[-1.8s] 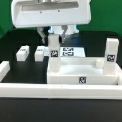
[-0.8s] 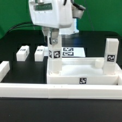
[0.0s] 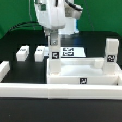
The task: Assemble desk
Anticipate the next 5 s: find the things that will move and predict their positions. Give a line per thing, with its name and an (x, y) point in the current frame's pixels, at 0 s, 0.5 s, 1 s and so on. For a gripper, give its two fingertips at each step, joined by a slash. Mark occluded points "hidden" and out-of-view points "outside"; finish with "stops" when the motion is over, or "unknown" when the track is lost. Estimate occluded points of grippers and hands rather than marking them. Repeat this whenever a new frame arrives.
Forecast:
gripper: (49, 42)/(54, 44) (46, 43)/(61, 45) (44, 43)/(66, 43) (44, 45)/(67, 43) (50, 44)/(60, 43) (49, 44)/(59, 44) (51, 44)/(56, 45) (54, 43)/(57, 45) (51, 43)/(63, 47) (46, 45)/(67, 46) (46, 46)/(70, 46)

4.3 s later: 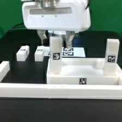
gripper: (47, 45)/(66, 47) (46, 46)/(68, 46) (45, 47)/(68, 45) (50, 47)/(60, 46) (50, 46)/(60, 46) (53, 45)/(60, 47) (56, 45)/(60, 47) (48, 44)/(63, 48) (45, 45)/(65, 47) (44, 46)/(68, 46) (46, 46)/(63, 45)

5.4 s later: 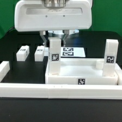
gripper: (49, 46)/(59, 46) (50, 46)/(60, 47) (54, 45)/(60, 47) (56, 45)/(59, 48) (51, 45)/(64, 49) (48, 46)/(67, 49) (47, 47)/(71, 48) (45, 48)/(67, 47) (51, 48)/(61, 48) (51, 48)/(61, 48) (52, 47)/(59, 49)

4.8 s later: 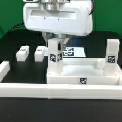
gripper: (52, 48)/(60, 49) (53, 47)/(58, 49) (49, 46)/(62, 50) (45, 46)/(67, 48) (44, 48)/(67, 48) (45, 48)/(65, 47) (50, 48)/(61, 48) (50, 47)/(59, 48) (53, 47)/(59, 49) (53, 46)/(61, 49) (47, 46)/(67, 49)

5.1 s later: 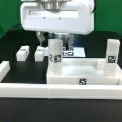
white square desk leg: (55, 58) (55, 58) (55, 58) (56, 58) (55, 58) (51, 57) (48, 57) stops
white desk top panel: (83, 73) (83, 73) (83, 73) (83, 73) (83, 73) (79, 73) (77, 73) stops
white square desk leg: (112, 58) (112, 58) (112, 58) (111, 58) (111, 59) (108, 61) (105, 63) stops
gripper: (46, 47)/(67, 49) (47, 49)/(71, 49) (45, 50)/(66, 49) (51, 50)/(61, 49) (50, 49)/(61, 49) (47, 48)/(56, 49) (43, 47)/(52, 49) (45, 35)/(63, 38) (64, 34)/(80, 37) (66, 34)/(80, 37) (69, 37)/(80, 40)

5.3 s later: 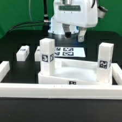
white square desk leg: (47, 57) (47, 57) (47, 57) (47, 57) (47, 57) (47, 58) (47, 59) (48, 60) (51, 61) (59, 62) (68, 62)
white desk top panel: (77, 74) (77, 74) (77, 74) (77, 74) (77, 74) (77, 74) (77, 75) (77, 75) (74, 73) (71, 70) (72, 69)
white square desk leg: (105, 63) (105, 63) (105, 63) (105, 63) (105, 63) (106, 63) (107, 63) (107, 63) (105, 59) (102, 52) (102, 50)
gripper: (70, 38)/(79, 41) (74, 39)/(76, 43) (76, 44)/(71, 50) (76, 57)/(72, 65) (77, 62)/(74, 71) (75, 66)/(75, 67) (75, 66)/(75, 67) (75, 66)/(75, 67) (67, 65)/(67, 66) (55, 63)/(56, 64) (54, 63)/(55, 64)

